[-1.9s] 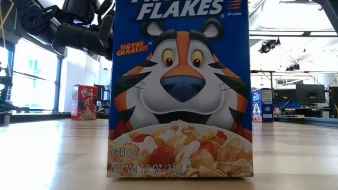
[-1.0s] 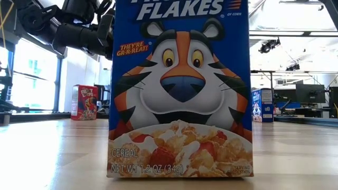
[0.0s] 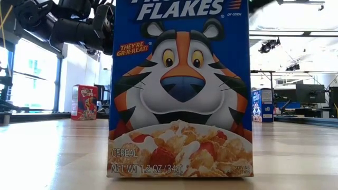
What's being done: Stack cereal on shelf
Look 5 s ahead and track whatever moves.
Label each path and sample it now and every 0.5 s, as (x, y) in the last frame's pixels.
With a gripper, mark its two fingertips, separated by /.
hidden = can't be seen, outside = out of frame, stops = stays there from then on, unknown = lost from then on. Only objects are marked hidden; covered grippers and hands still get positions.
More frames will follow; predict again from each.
red Froot Loops box: (84, 102) (84, 102) (84, 102) (84, 102) (84, 103) (85, 103) (84, 103) (83, 102) (84, 102) (84, 102) (86, 95)
robot's left gripper: (149, 49)/(149, 49) (135, 40)/(135, 40) (95, 47)/(95, 47) (87, 76)/(90, 76) (82, 86)/(87, 87) (82, 87)/(88, 87) (83, 87)/(89, 87) (82, 87)/(88, 88) (82, 86)/(88, 87) (81, 91)/(87, 92) (83, 88)/(86, 89)
robot's right gripper: (204, 26)/(204, 26) (215, 41)/(215, 41) (215, 40)/(215, 40) (216, 43)/(216, 43) stops

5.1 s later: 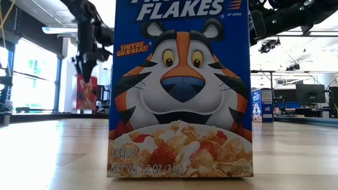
red Froot Loops box: (87, 93) (108, 37) hidden hidden hidden hidden hidden hidden hidden hidden hidden
robot's left gripper: (83, 82)/(86, 82) (103, 30)/(105, 29) (135, 30)/(135, 28) (148, 50)/(148, 50) (151, 46)/(152, 45) (147, 14)/(146, 11) (147, 21)/(147, 20) (153, 49)/(153, 49) (158, 56)/(158, 56) (149, 58)/(149, 58) (145, 66)/(145, 66)
robot's right gripper: (216, 44)/(216, 44) (216, 43)/(216, 43) (216, 42)/(216, 42) (216, 42)/(216, 42) (216, 42)/(216, 42) (217, 45)/(217, 45) (221, 38)/(221, 38) (220, 35)/(220, 35) (217, 26)/(217, 26) stops

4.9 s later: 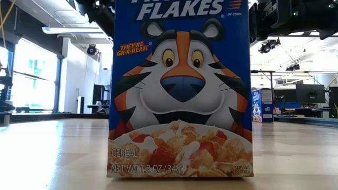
robot's left gripper: (145, 65)/(145, 65) (148, 65)/(148, 65) (151, 62)/(151, 62) (137, 63)/(137, 63) (145, 63)/(145, 63) (149, 62)/(149, 62) (157, 65)/(157, 65) (157, 67)/(157, 67) (148, 63)/(148, 63) (149, 64)/(149, 64) (158, 61)/(158, 61)

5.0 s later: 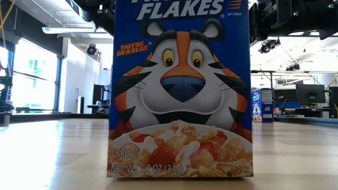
blue Frosted Flakes box: (181, 78) (181, 78) (181, 78) (181, 78) (181, 78) (181, 78) (181, 78) (181, 78) (181, 78) (181, 78) (180, 66)
robot's left gripper: (158, 61)/(158, 61) (163, 62)/(163, 62) (165, 58)/(165, 58) (164, 56)/(164, 56) (166, 54)/(166, 54) (157, 46)/(157, 46) (148, 46)/(148, 46) (147, 47)/(147, 47) (147, 49)/(147, 49) (145, 52)/(145, 52) (145, 54)/(145, 54)
robot's right gripper: (218, 28)/(218, 28) (218, 28)/(218, 28) (218, 34)/(218, 34) (218, 33)/(218, 33) (218, 33)/(218, 33) (213, 24)/(213, 24) (199, 6)/(198, 12) outside/(194, 23) outside/(182, 12) (195, 13)/(187, 47) outside/(174, 5)

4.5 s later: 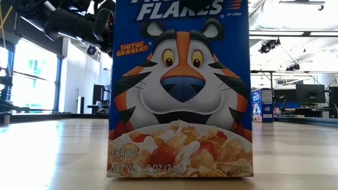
blue Frosted Flakes box: (181, 78) (180, 66) (180, 54) (180, 42) (182, 49) (183, 56) (184, 60) stops
robot's right gripper: (195, 13)/(187, 47) outside/(174, 5) outside/(178, 6) (180, 32)/(180, 33) (185, 50)/(185, 51) (186, 56)/(186, 56) (184, 55)/(184, 55) (180, 51)/(181, 51) (183, 38)/(184, 37) (198, 53)/(198, 53) (193, 59)/(193, 59)

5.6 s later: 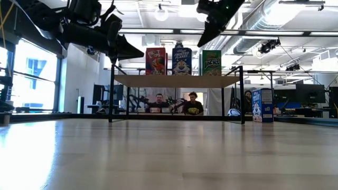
robot's right gripper: (198, 47)/(198, 47) (206, 38)/(206, 38) (213, 38)/(213, 38) (181, 59)/(181, 59) (185, 60)/(185, 60) (282, 28)/(282, 28) outside outside outside outside (319, 35)/(306, 41)

